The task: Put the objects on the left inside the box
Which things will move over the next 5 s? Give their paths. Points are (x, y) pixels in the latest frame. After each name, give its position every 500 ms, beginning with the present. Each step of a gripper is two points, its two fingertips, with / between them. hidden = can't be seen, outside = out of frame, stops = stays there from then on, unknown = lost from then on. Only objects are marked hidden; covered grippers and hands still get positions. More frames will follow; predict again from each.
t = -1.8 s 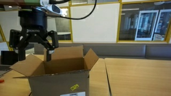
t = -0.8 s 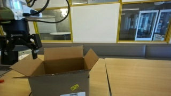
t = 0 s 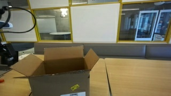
open cardboard box: (60, 75) (60, 75) (61, 75) (66, 74) (69, 74) (69, 74) (71, 74) stops
gripper: (10, 65)/outside (3, 78)/outside (11, 90)/outside (22, 95)/(5, 95) outside outside outside outside outside outside outside

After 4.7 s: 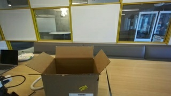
thin black strap: (30, 94) (32, 95) (32, 95) (32, 95) (32, 95) (33, 95) (30, 95) (28, 82) (25, 64) (23, 48) (33, 33)
gripper: outside outside outside outside outside outside outside (17, 94)/(6, 94) (18, 73)/(7, 74) (15, 58)/(6, 59) (27, 42)/(20, 44)

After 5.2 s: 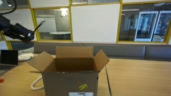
thin black strap: (38, 27) (61, 34) (76, 38) hidden hidden hidden hidden hidden hidden hidden hidden
gripper: (34, 39)/(27, 41) (57, 41)/(51, 41) (75, 54)/(68, 51) (75, 68)/(68, 63) (75, 68)/(67, 63) (68, 61)/(60, 59) (52, 53)/(44, 52) (34, 58)/(24, 57) (29, 71)/(17, 70) (27, 84)/(13, 85) (26, 89)/(12, 92)

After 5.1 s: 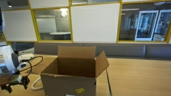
open cardboard box: (71, 75) (72, 74) (72, 74) (72, 74) (72, 74) (72, 74) (72, 74) (75, 74) stops
white rope: (41, 83) (41, 83) (41, 83) (42, 83) (43, 83) (44, 83) (45, 81) (46, 72) (44, 58) (55, 48) (66, 38)
gripper: (26, 88)/(12, 92) (26, 86)/(12, 90) (32, 88)/(19, 93) (37, 86)/(26, 92) (39, 86)/(31, 91) (40, 86)/(38, 88) (42, 81)/(40, 82) (41, 66)/(40, 66) (40, 45)/(39, 45) (48, 24)/(46, 25) (60, 18)/(59, 19)

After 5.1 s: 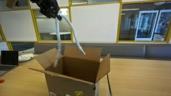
white rope: (67, 37) (71, 51) (75, 65) hidden hidden hidden hidden hidden hidden hidden hidden
gripper: (61, 20)/(60, 20) (67, 36)/(66, 36) (74, 52)/(73, 52) (76, 64)/(75, 64) (79, 73)/(74, 71) (81, 73)/(71, 69) (71, 60)/(61, 58) (55, 52)/(45, 52) (38, 53)/(26, 54) (23, 60)/(9, 62) (26, 73)/(11, 73)

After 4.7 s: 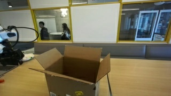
open cardboard box: (74, 74) (74, 74) (80, 73) (87, 72) (93, 71) (104, 71) (106, 71) stops
gripper: (21, 64)/(7, 65) (28, 77)/(14, 77) (38, 87)/(25, 86) (52, 82)/(41, 82) (63, 77)/(53, 78) (75, 75)/(65, 76) (76, 74)/(67, 74) (63, 63)/(54, 63) (45, 64)/(34, 64) (44, 71)/(34, 70) (51, 71)/(43, 70)

